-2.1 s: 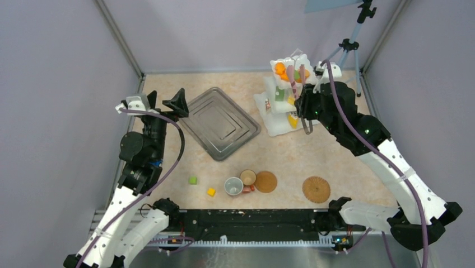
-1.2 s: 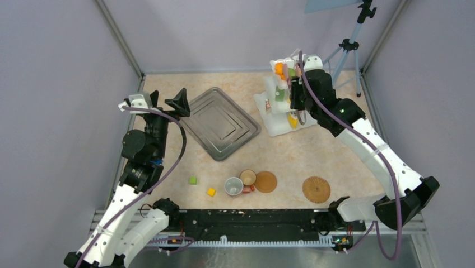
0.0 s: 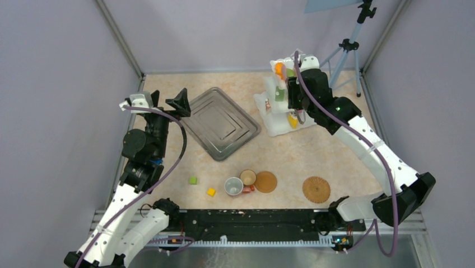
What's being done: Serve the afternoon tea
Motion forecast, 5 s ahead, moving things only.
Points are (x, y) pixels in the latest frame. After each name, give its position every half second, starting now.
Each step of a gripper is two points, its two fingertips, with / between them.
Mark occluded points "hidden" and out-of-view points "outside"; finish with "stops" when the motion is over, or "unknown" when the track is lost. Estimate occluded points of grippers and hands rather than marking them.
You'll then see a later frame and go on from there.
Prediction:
pink-tipped serving tongs: (294, 93) (293, 93) (294, 93) (295, 90) (304, 85) (309, 82) (311, 80) (314, 82) (321, 100) (328, 119) (285, 119)
green macaron: (290, 73) (290, 74) (291, 74) (292, 75) hidden hidden hidden (300, 68) stops
robot's right gripper: (291, 96)/(301, 94) (291, 96)/(302, 94) (290, 95)/(302, 93) (291, 91)/(303, 91) (299, 87)/(308, 91) (311, 85)/(319, 89) (313, 79)/(320, 85) (309, 78)/(316, 84) (316, 76)/(322, 82) (327, 116)/(336, 121) (305, 121)/(312, 120)

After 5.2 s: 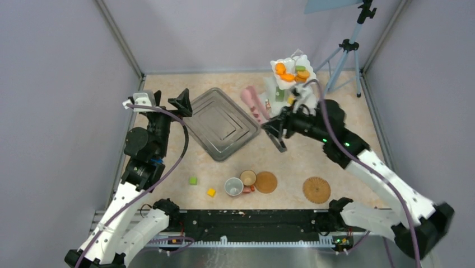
pink-tipped serving tongs: (263, 118) (235, 128) (231, 134) stops
small round brown coaster: (266, 181) (266, 181) (266, 181) (266, 181) (266, 181) (269, 171) (278, 157) hidden hidden (285, 153) (285, 153)
small orange cup with tan interior: (248, 178) (248, 178) (248, 178) (248, 178) (248, 178) (248, 178) (248, 178) (248, 178) (248, 178) (249, 178) (270, 158)
robot's right gripper: (262, 123)/(269, 119) (233, 135)/(239, 130) (231, 138)/(243, 130) (260, 154)/(277, 149) (270, 181)/(281, 180) (276, 164)/(280, 164) (289, 153)/(294, 155) (293, 153)/(303, 155) (249, 170)/(264, 163) (255, 173)/(257, 172) (289, 140)/(290, 140)

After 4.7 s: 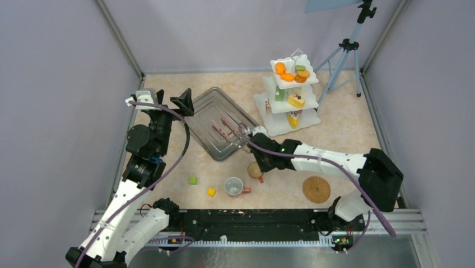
large round woven coaster: (316, 190) (316, 190) (316, 190) (316, 190) (316, 190) (316, 190) (316, 190) (317, 181) (318, 163) (315, 146) (315, 144)
small orange cup with tan interior: (255, 171) (284, 145) (288, 146) stops
robot's right gripper: (263, 164)/(263, 164) (292, 141)/(293, 140) (296, 142)/(296, 142) (294, 145)/(294, 145) (294, 142)/(306, 140) (318, 158)/(330, 172) (313, 175)/(322, 190) (310, 173)/(318, 188) (315, 150)/(321, 164) (312, 133)/(318, 145) (315, 120)/(325, 134)

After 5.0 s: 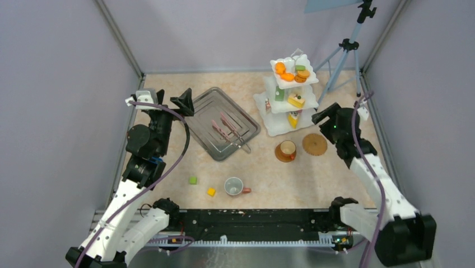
pink mug with white interior: (235, 187) (235, 187) (234, 187) (230, 187) (250, 159) (279, 142) (313, 136) (317, 136) stops
robot's right gripper: (314, 116)/(325, 128) (261, 164)/(272, 146) (247, 192)/(250, 173) (239, 195)/(241, 182) (243, 178)/(244, 176) (306, 139)/(308, 138) (320, 147)/(323, 146) (318, 145)/(320, 145) (319, 146)/(321, 145) (318, 147)/(320, 146) (318, 126)/(342, 127)

